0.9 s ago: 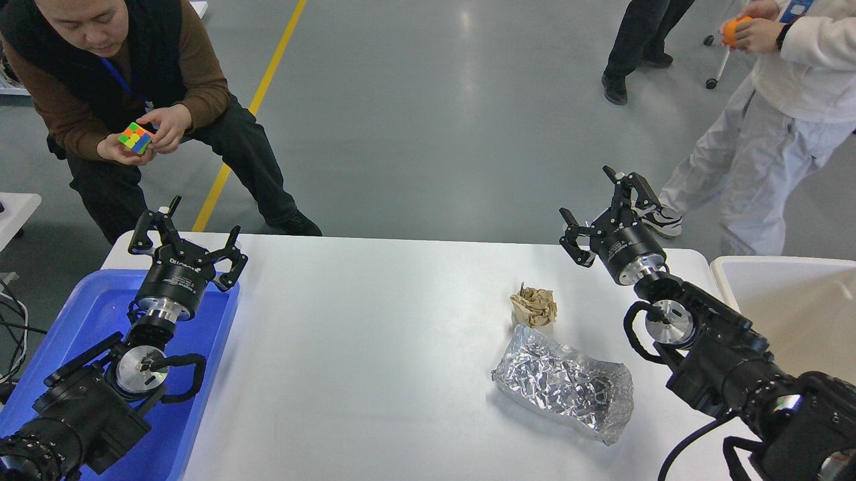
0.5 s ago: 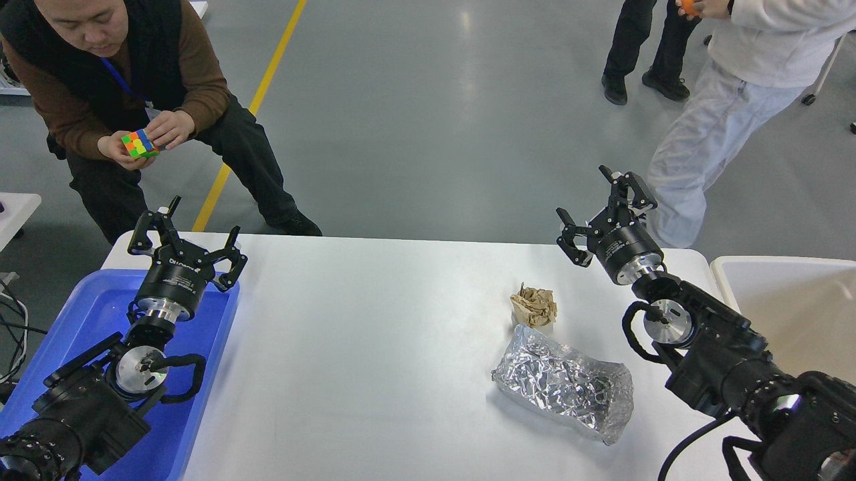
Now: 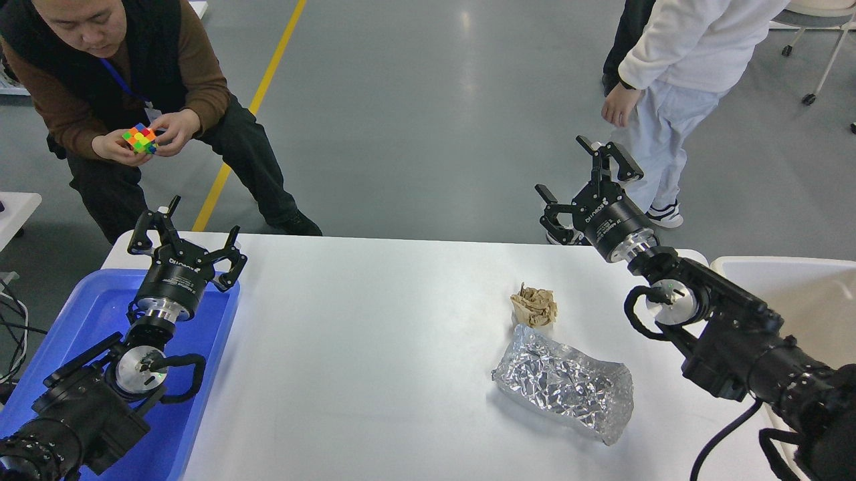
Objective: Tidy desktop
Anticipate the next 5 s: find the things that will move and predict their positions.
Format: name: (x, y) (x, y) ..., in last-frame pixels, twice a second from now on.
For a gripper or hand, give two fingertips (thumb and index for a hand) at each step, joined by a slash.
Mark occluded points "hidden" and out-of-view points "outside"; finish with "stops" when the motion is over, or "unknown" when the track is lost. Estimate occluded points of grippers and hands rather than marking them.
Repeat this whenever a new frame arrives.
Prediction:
multicolored puzzle cube: (140, 139) (135, 147) (146, 141) (143, 134) (159, 148) (141, 134) (142, 135) (144, 138) (135, 132) (144, 135) (142, 140)
orange fruit: hidden hidden hidden hidden hidden (412, 0) hidden (463, 0) hidden hidden hidden
seated person's right hand (image side): (152, 124)/(155, 142) (158, 136)/(158, 147) (154, 127)/(160, 147) (155, 122)/(150, 143) (159, 132)/(174, 148) (149, 120)/(153, 133) (144, 115)/(147, 129) (151, 120)/(156, 134) (145, 122)/(148, 139) (151, 117)/(158, 141) (140, 122)/(154, 142)
walking person's left hand (image side): outside outside outside outside outside (420, 0)/(410, 5) (434, 0)/(427, 3) (464, 0)/(452, 5) outside outside outside
walking person's right hand (image side, with watch): (606, 107)/(615, 124) (589, 84)/(593, 98) (552, 64)/(558, 76) (522, 55)/(530, 68) (457, 43)/(463, 56) outside (475, 1)/(480, 9) (498, 7)/(498, 18) (534, 37)/(533, 51) (462, 30)/(464, 44) (437, 45)/(439, 60)
robot's right gripper: (586, 136)/(547, 179) (538, 151)/(522, 203) (532, 301)/(558, 315) (597, 376)/(633, 364) (604, 378)/(642, 367) (591, 382)/(628, 372) (596, 382)/(630, 374) (597, 383)/(625, 376) (605, 387)/(605, 387) (605, 386)/(605, 386) (610, 377)/(610, 377)

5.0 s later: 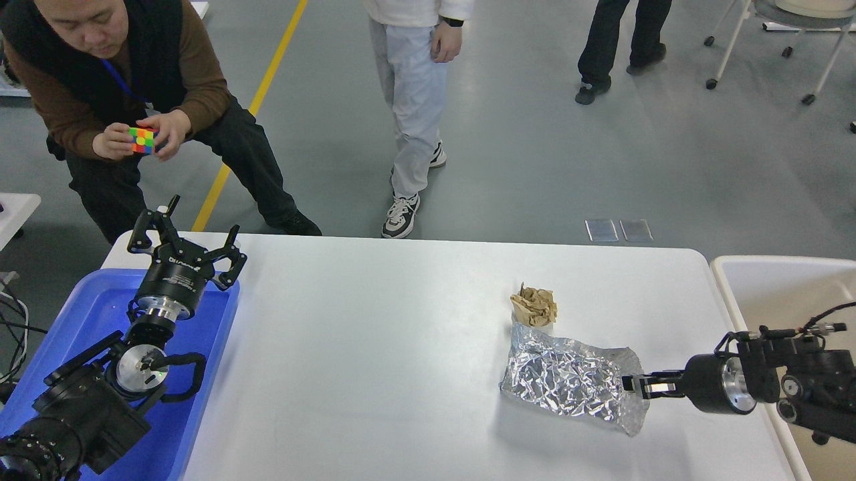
crumpled aluminum foil tray: (572, 378) (619, 328) (645, 301) hidden hidden (853, 307) (851, 339) hidden hidden hidden hidden
multicolored puzzle cube: (142, 140) (146, 139) (148, 139) (146, 140) (144, 140) (149, 134) (150, 125) (148, 134) (151, 138) (146, 133) (106, 74)
orange fruit: hidden hidden (238, 17) (251, 19) (263, 22) (272, 22) (260, 26) (268, 33) (274, 61) (254, 72) (251, 55)
seated person's left hand (image side): (130, 130)/(135, 146) (132, 130)/(140, 146) (134, 131)/(143, 146) (132, 132)/(141, 145) (131, 132)/(140, 144) (138, 126)/(144, 139) (137, 123)/(147, 134) (134, 129)/(140, 138) (138, 133)/(148, 145) (131, 128)/(141, 139) (93, 77)/(107, 85)
seated person's right hand (image side): (139, 123)/(154, 142) (143, 120)/(153, 138) (146, 119)/(152, 136) (146, 121)/(149, 137) (146, 124)/(146, 137) (152, 119)/(154, 140) (157, 114)/(153, 138) (154, 121)/(156, 146) (154, 124)/(152, 140) (146, 117)/(156, 143) (113, 61)/(114, 82)
walking person's left hand (image side): outside outside (245, 8)/(230, 30) (247, 12)/(242, 34) (249, 16)/(255, 39) (258, 16)/(265, 37) (246, 21)/(255, 42) (260, 22)/(269, 48) outside outside outside
walking person's right hand (image side, with watch): (435, 47)/(437, 61) (403, 74)/(405, 88) (380, 83)/(381, 98) (344, 55)/(344, 76) (309, 27)/(307, 53) (274, 11)/(268, 33) (279, 8)/(269, 36) (271, 18)/(271, 46) (269, 50)/(274, 77) (250, 66)/(255, 88) (242, 47)/(248, 69)
robot's right gripper: (612, 374)/(612, 374) (663, 318)/(663, 318) (732, 265)/(732, 265) outside outside outside outside outside outside (831, 165)/(774, 205) (674, 146)/(626, 185)

